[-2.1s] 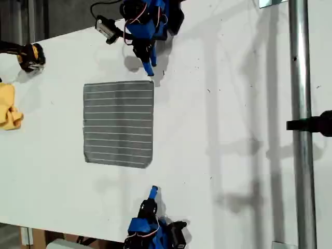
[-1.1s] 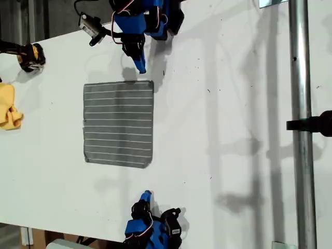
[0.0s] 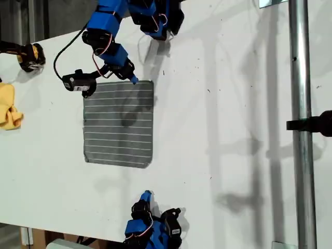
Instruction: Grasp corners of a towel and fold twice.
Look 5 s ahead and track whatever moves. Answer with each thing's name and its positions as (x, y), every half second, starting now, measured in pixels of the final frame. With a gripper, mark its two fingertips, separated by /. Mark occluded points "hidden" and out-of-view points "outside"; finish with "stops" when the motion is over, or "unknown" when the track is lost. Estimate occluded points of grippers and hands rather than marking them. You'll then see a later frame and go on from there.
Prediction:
robot's left gripper: (148, 189)/(148, 189) (148, 189)/(148, 189) (148, 189)/(148, 189) (148, 189)/(148, 189) (148, 189)/(148, 189) (148, 189)/(148, 189) (148, 189)/(148, 189) (143, 187)/(143, 187) (131, 174)/(131, 174) (131, 158)/(131, 158) (137, 161)/(130, 171)
robot's right gripper: (131, 78)/(131, 78) (132, 79)/(132, 80) (131, 78)/(141, 91) (136, 82)/(145, 94) (138, 82)/(146, 93) (140, 80)/(146, 90) (141, 84)/(141, 84) stops

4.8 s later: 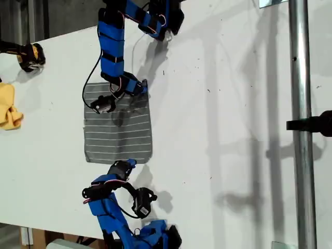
gray striped towel: (118, 123) (118, 123) (118, 123) (118, 123) (118, 123) (117, 123) (120, 121) (123, 118) (130, 118) (123, 118) (119, 118)
robot's left gripper: (135, 158)/(135, 159) (136, 161)/(127, 174) (139, 160)/(130, 173) (144, 157)/(135, 169) (142, 159)/(134, 171) (144, 159)/(140, 165) (145, 161)/(145, 162) (145, 158)/(145, 158) (152, 160)/(152, 160) (126, 155)/(126, 156) (112, 154)/(112, 155)
robot's right gripper: (141, 85)/(141, 85) (141, 86)/(142, 86) (142, 86)/(142, 86) (142, 85)/(142, 86) (142, 85)/(142, 86) (142, 85)/(142, 86) (144, 87)/(144, 87) (140, 82)/(140, 82) (147, 84)/(147, 84) (123, 80)/(123, 80) (104, 77)/(104, 77)

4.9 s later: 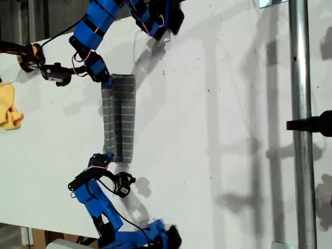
robot's left gripper: (114, 155)/(114, 155) (104, 153)/(104, 153) (105, 153)/(105, 153) (118, 156)/(118, 156) (122, 154)/(122, 154) (125, 159)/(122, 169) (110, 168)/(108, 182) (125, 183)/(125, 191) (139, 188)/(139, 188) (145, 185)/(145, 185) (146, 185)/(146, 186)
robot's right gripper: (106, 77)/(107, 77) (93, 78)/(93, 78) (101, 75)/(101, 75) (113, 74)/(113, 74) (124, 71)/(124, 72) (125, 70)/(126, 73) (112, 57)/(112, 71) (120, 53)/(116, 65) (131, 56)/(125, 69) (121, 56)/(118, 72) (117, 68)/(116, 83)

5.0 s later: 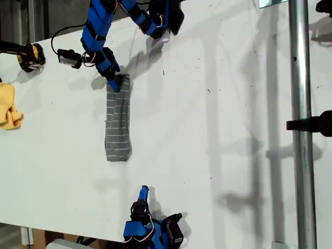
gray striped towel: (118, 118) (117, 122) (119, 115) (122, 103) (124, 98) (122, 107) (122, 112) (122, 115) stops
robot's left gripper: (146, 185)/(146, 186) (146, 185)/(147, 186) (146, 185)/(147, 186) (146, 185)/(147, 186) (147, 185)/(147, 186) (147, 185)/(147, 186) (147, 185)/(147, 186) (147, 185)/(147, 186) (148, 185)/(148, 186) (148, 183)/(149, 187) (152, 180)/(152, 183)
robot's right gripper: (117, 68)/(116, 83) (119, 77)/(118, 92) (117, 85)/(117, 86) (117, 57)/(117, 58) (124, 65)/(124, 65) (105, 88)/(105, 88) (110, 110)/(110, 110) (117, 121)/(117, 121) (103, 123)/(100, 137) (90, 89)/(89, 91) (136, 64)/(136, 64)

